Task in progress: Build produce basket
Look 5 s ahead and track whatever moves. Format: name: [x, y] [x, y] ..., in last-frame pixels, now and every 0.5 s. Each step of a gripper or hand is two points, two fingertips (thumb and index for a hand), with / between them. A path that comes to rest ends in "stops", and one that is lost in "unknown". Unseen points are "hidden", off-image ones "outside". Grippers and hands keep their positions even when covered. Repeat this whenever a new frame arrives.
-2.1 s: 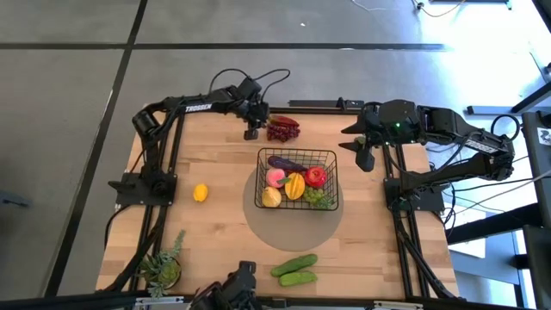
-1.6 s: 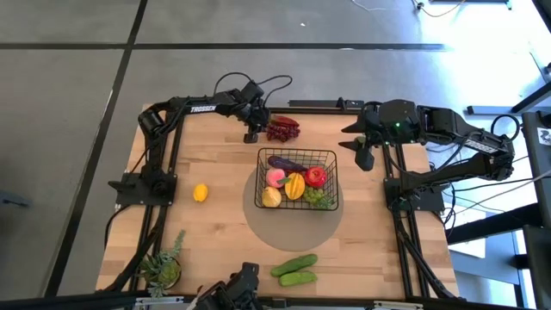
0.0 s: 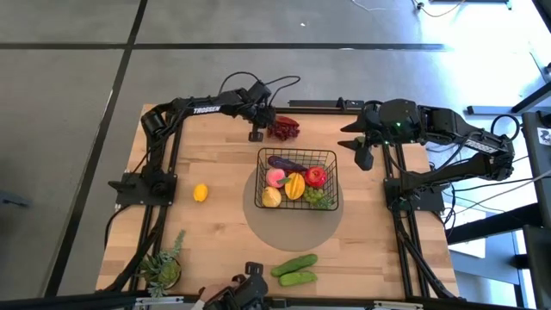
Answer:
red grape bunch: [282, 131] [280, 121] [281, 105] [291, 132] [299, 163] [303, 174] [310, 180] [308, 190] [298, 195] stops
human hand: [228, 294]/[238, 283] [232, 290]/[244, 279] [236, 303]/[248, 294] outside outside outside outside outside outside outside outside
robot's left gripper: [269, 125]/[269, 125] [274, 111]/[274, 111] [280, 98]/[280, 98] [288, 122]/[288, 122] [297, 157]/[297, 157] [303, 169]/[303, 169] [309, 178]/[309, 178] [314, 186]/[314, 186] [318, 184]/[316, 188] [306, 167]/[306, 171] [294, 141]/[295, 146]
robot's right gripper: [337, 143]/[341, 131] [338, 143]/[341, 131] [338, 143]/[341, 131] [338, 144]/[341, 131] [341, 146]/[343, 134] [342, 149]/[343, 136] [347, 168]/[344, 155] [347, 168]/[344, 155] [347, 168]/[344, 156] [354, 168]/[351, 155] [362, 167]/[358, 153]

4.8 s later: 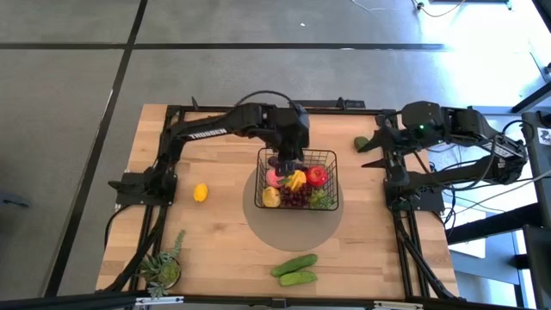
robot's left gripper: [298, 152]/[298, 156] [285, 147]/[286, 151] [273, 160]/[274, 165] [252, 160]/[253, 164] [246, 167]/[246, 172] [246, 169]/[246, 174] [246, 169]/[246, 173] [247, 164]/[247, 168] stops
robot's right gripper: [361, 167]/[357, 154] [360, 168]/[357, 155] [358, 184]/[353, 172] [347, 200]/[342, 188] [339, 223]/[333, 212] [327, 243]/[322, 232] [299, 200]/[299, 187] [290, 195]/[289, 184] [288, 199]/[285, 189] stops

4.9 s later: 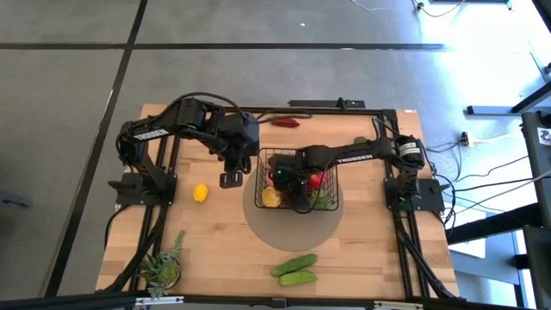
red grape bunch: [295, 195] [295, 195] [295, 195] [295, 193] [297, 179] [299, 165] [301, 159] [302, 162] [304, 157] stops
robot's right gripper: [287, 198]/[285, 191] [286, 197]/[285, 192] [286, 193]/[286, 193] [288, 189]/[288, 189] [296, 170]/[296, 170] [309, 154]/[309, 154] [304, 147]/[304, 147] [302, 149]/[302, 149] [305, 139]/[305, 139] [305, 141]/[305, 139] [303, 148]/[303, 143]

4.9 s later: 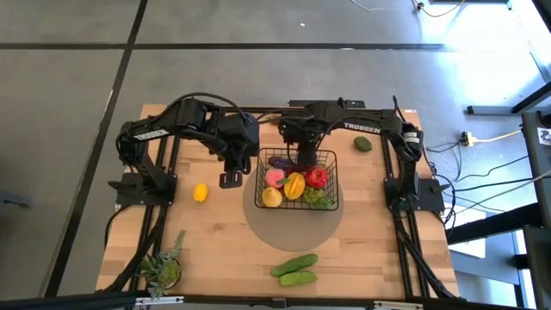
robot's left gripper: [247, 162]/[247, 167] [247, 162]/[247, 167] [247, 162]/[247, 167] [247, 158]/[247, 162] [244, 155]/[244, 159] [215, 162]/[218, 165] [201, 176]/[205, 177] [195, 182]/[199, 183] [198, 184]/[202, 186] [198, 187]/[202, 188] [202, 187]/[206, 189]
robot's right gripper: [303, 147]/[304, 143] [303, 147]/[302, 142] [294, 143]/[293, 139] [305, 130]/[305, 125] [336, 148]/[336, 143] [348, 179]/[346, 173] [341, 198]/[339, 194] [339, 200]/[336, 194] [322, 176]/[322, 171] stops

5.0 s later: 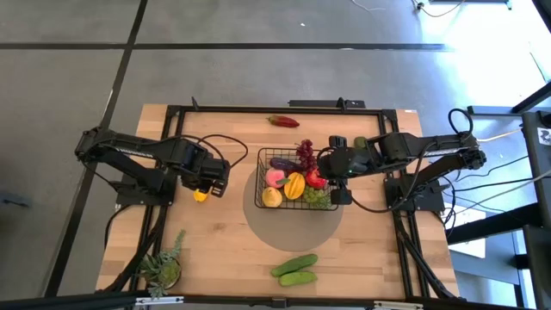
yellow lemon: [201, 192] [201, 192] [201, 192] [201, 192] [201, 191] [201, 191] [203, 190] [215, 184] [244, 172] [273, 179] [290, 185]
robot's left gripper: [202, 187]/[206, 189] [199, 188]/[208, 189] [197, 191]/[211, 194] [195, 192]/[209, 195] [197, 192]/[210, 195] [200, 192]/[209, 194] [199, 193]/[208, 195] [212, 186]/[220, 190] [240, 167]/[244, 176] [277, 179]/[278, 188] [292, 187]/[292, 196]

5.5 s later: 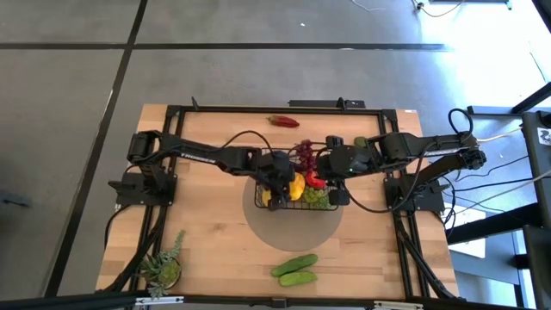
yellow lemon: [291, 189] [290, 190] [289, 190] [289, 190] [289, 190] [289, 190] [291, 194] [292, 198] stops
robot's left gripper: [291, 189]/[291, 197] [289, 186]/[290, 195] [287, 189]/[288, 198] [287, 189]/[288, 198] [287, 189]/[288, 197] [286, 189]/[288, 198] [286, 186]/[287, 198] [280, 169]/[282, 181] [271, 147]/[275, 158] [268, 133]/[270, 144] [260, 109]/[262, 120]
robot's right gripper: [314, 178]/[314, 172] [314, 178]/[314, 172] [314, 178]/[314, 172] [315, 184]/[314, 179] [315, 184]/[314, 179] [315, 184]/[314, 179] [315, 184]/[314, 179] [314, 184]/[313, 179] [311, 184]/[310, 178] [304, 176]/[304, 171] [307, 133]/[309, 128]

